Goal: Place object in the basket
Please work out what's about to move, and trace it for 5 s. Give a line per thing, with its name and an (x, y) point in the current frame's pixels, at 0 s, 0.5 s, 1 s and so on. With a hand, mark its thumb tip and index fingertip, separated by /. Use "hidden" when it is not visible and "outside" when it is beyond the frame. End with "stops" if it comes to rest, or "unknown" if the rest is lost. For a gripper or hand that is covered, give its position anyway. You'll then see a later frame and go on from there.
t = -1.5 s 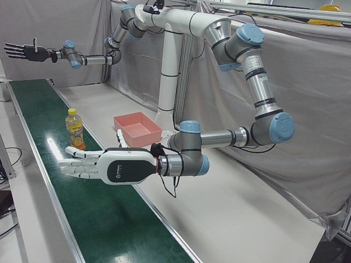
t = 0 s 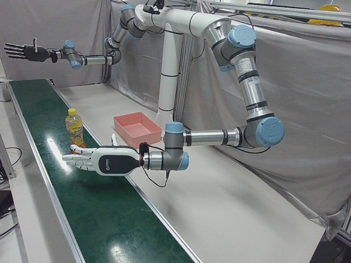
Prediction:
orange drink bottle with yellow cap: (76, 131) (76, 131) (76, 131) (75, 131) (77, 131) (83, 131) (91, 123) (100, 115) (110, 109) (127, 110) (136, 116)
right robot hand: (114, 134)/(71, 146) (107, 129)/(65, 140) (100, 124)/(59, 133) (92, 121)/(55, 129) (88, 119)/(56, 125) (89, 119)/(62, 122) (98, 112)/(72, 114) (107, 105)/(83, 106) (117, 100)/(95, 100) (132, 102)/(113, 103) (141, 105)/(122, 107)

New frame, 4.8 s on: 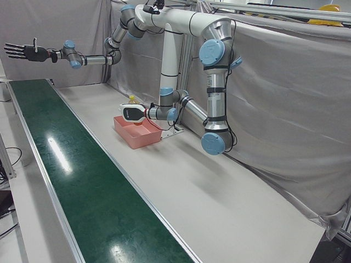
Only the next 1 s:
orange drink bottle with yellow cap: (135, 111) (137, 121) (138, 125)
right robot hand: (139, 104)/(122, 105) (142, 106)/(122, 110) (143, 108)/(122, 113)

